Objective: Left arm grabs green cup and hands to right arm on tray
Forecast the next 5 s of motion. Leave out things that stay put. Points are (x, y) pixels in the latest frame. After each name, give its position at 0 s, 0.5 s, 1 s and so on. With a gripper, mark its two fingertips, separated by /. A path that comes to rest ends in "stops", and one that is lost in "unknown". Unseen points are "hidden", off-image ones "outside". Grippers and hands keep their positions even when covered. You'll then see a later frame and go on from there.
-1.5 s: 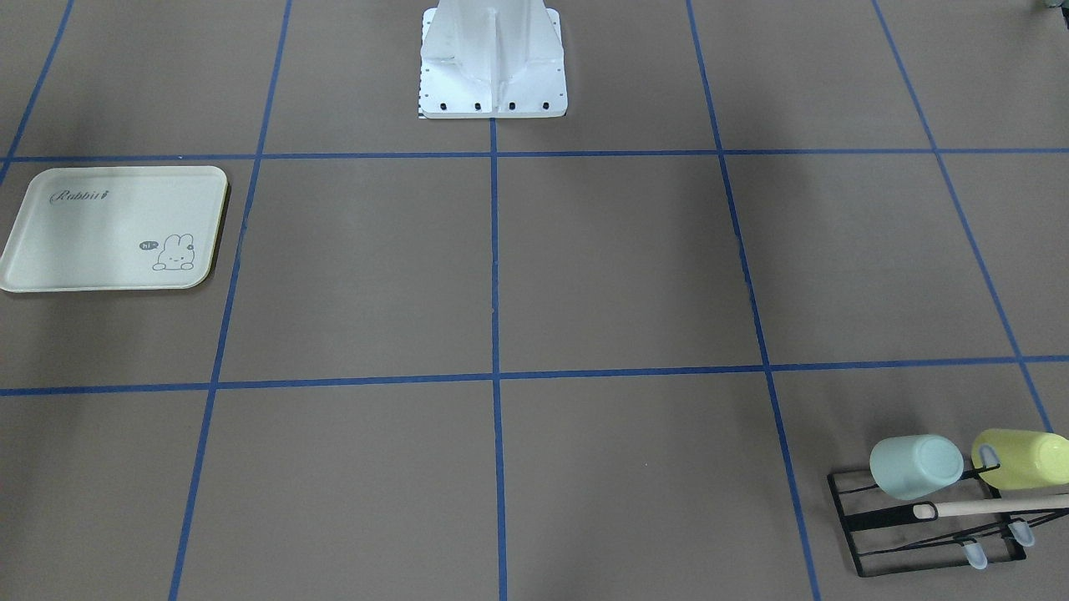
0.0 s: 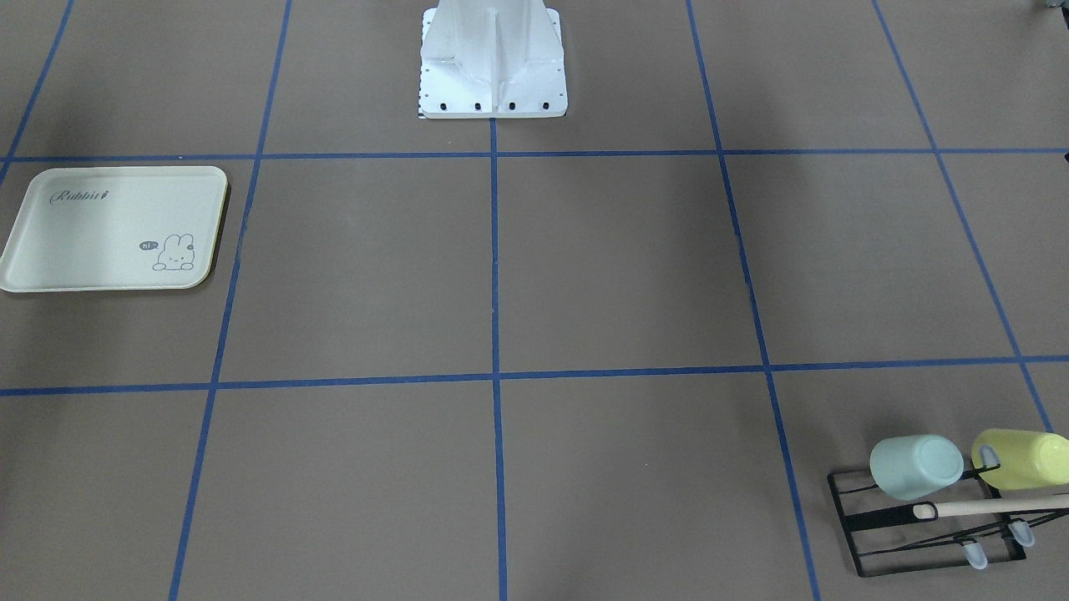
robot's left gripper: outside outside/(1034, 190) (1044, 248)/(973, 245) (989, 318)/(917, 317) (969, 394)/(897, 396) (982, 431)/(911, 433) (973, 447)/(901, 447) (967, 453)/(894, 453) (964, 460)/(891, 460) stops

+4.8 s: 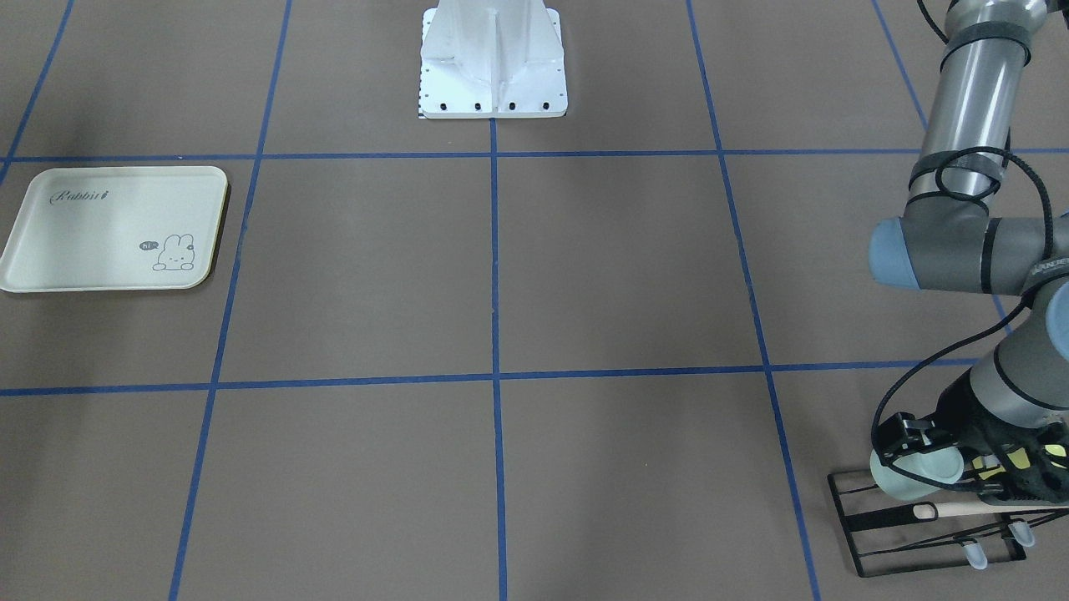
pale green cup: (915, 466) (920, 461) (925, 457) (930, 453) (859, 379) (781, 301) (585, 199) (404, 104) (366, 74) (384, 66) (402, 59)
robot's left gripper: (955, 459)/(885, 459) (964, 463)/(893, 462) (951, 467)/(899, 466) (968, 449)/(912, 449) (984, 381)/(923, 383) (820, 287)/(770, 294) (552, 174)/(509, 175) (439, 100)/(401, 91) (404, 73)/(373, 56) (433, 62)/(419, 47) (443, 61)/(436, 49)
robot's right gripper: outside outside outside outside outside outside (72, 237)/(9, 258) (143, 200)/(99, 227) (202, 137)/(175, 175) (281, 89)/(273, 136) (322, 60)/(334, 110)

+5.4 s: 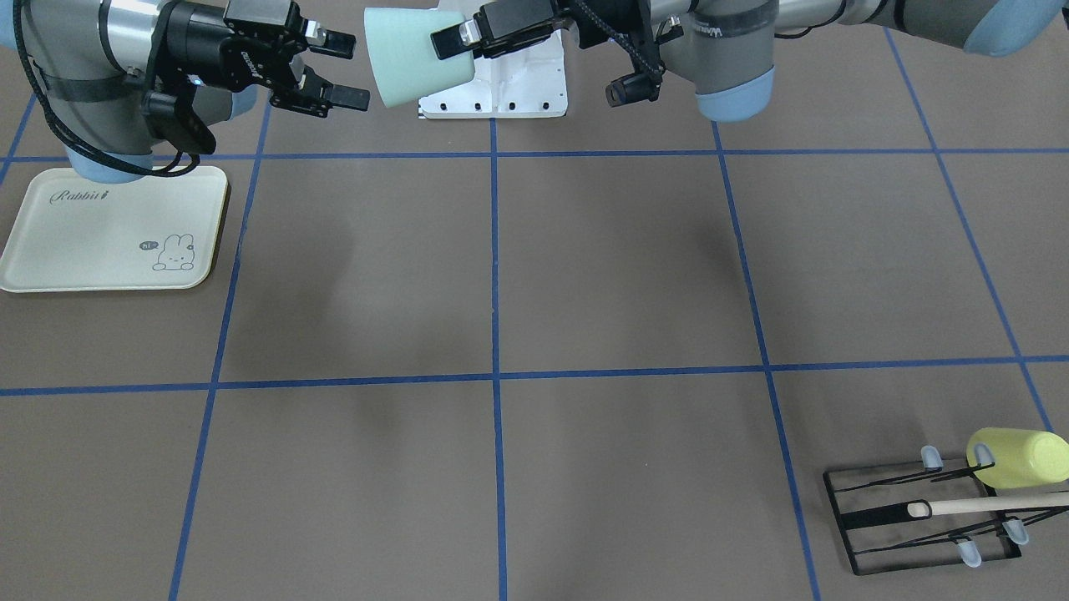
pale green cup: (416, 53) (411, 42) (405, 31) (396, 20) (390, 17) (386, 17) (381, 15) (375, 12) (369, 9) (311, 62) (232, 138)
robot's left gripper: (441, 57)/(434, 46) (438, 45)/(433, 37) (429, 32)/(424, 27) (417, 17)/(410, 14) (415, 15)/(408, 12) (411, 15)/(404, 11) (408, 16)/(400, 13) (412, 18)/(402, 14) (421, 13)/(411, 5) (457, 68)/(447, 52) (502, 141)/(482, 127)
robot's right gripper: (351, 49)/(366, 100) (357, 49)/(373, 100) (360, 45)/(376, 97) (364, 35)/(379, 86) (365, 16)/(381, 62) (372, 16)/(383, 48) (374, 19)/(380, 33) (375, 22)/(377, 26) (367, 24)/(368, 26) (329, 91)/(330, 93) (240, 190)/(239, 191)

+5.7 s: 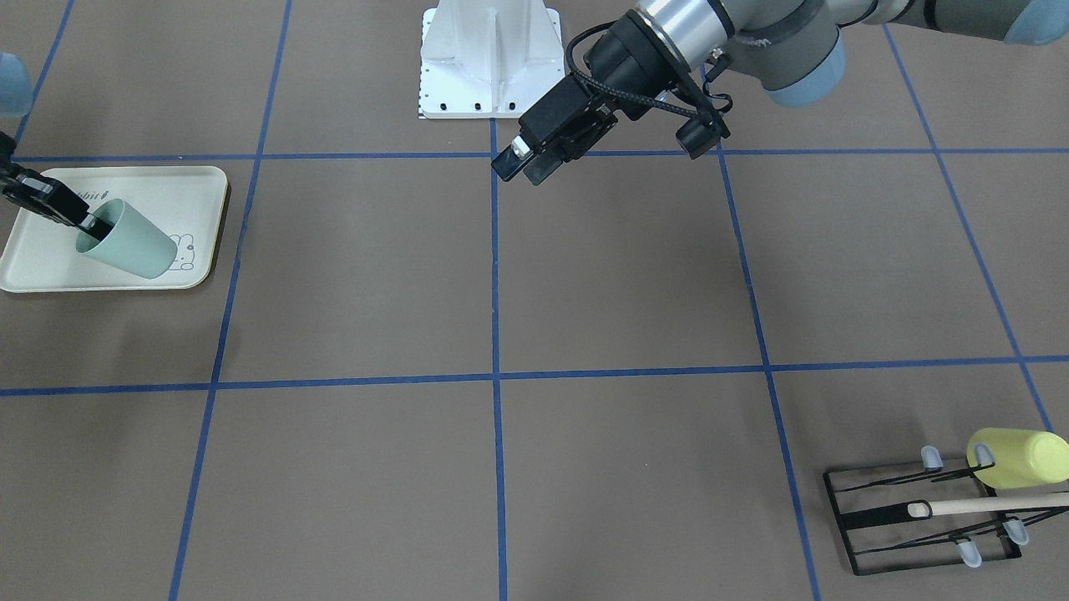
pale green cup: (127, 239) (102, 231) (79, 223) (85, 219) (91, 215) stops
robot's left gripper: (528, 179)/(499, 172) (532, 186)/(503, 182) (534, 187)/(506, 184) (534, 187)/(505, 183) (533, 186)/(505, 183) (533, 186)/(504, 182) (532, 185)/(503, 181) (567, 213)/(530, 211) (748, 268)/(698, 271) (988, 282)/(920, 279) outside
robot's right gripper: (114, 237)/(113, 237) (65, 235)/(63, 235) (64, 223)/(62, 223) (75, 211)/(72, 212) (76, 211)/(74, 211) (81, 211)/(70, 212) (83, 194)/(34, 201) (40, 189)/outside outside outside outside

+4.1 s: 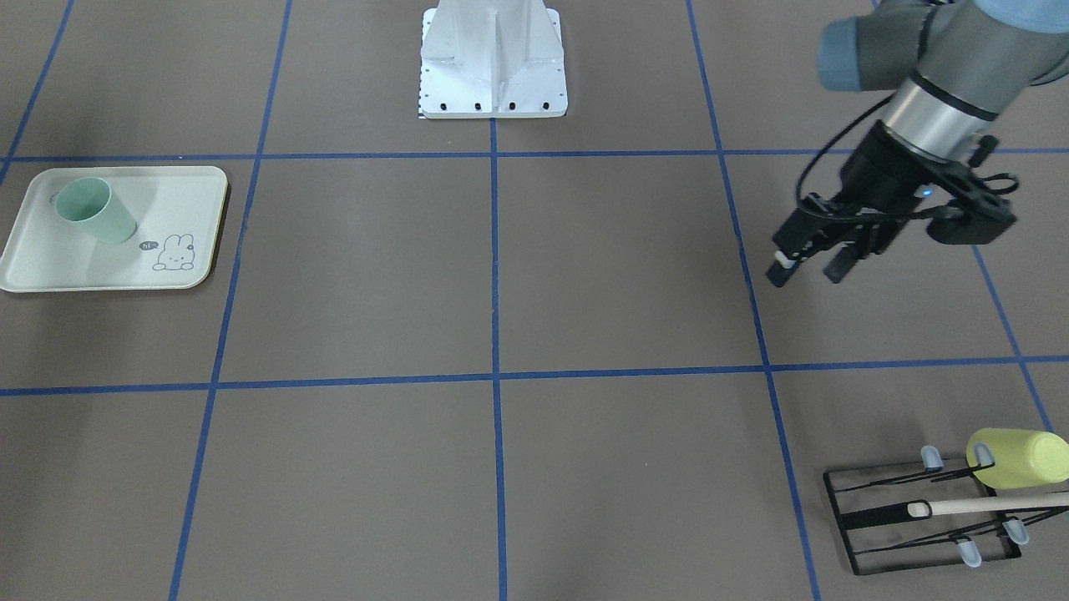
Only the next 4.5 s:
robot's left gripper: (828, 279)/(774, 281) (1041, 276)/(967, 271) outside outside outside outside outside stops

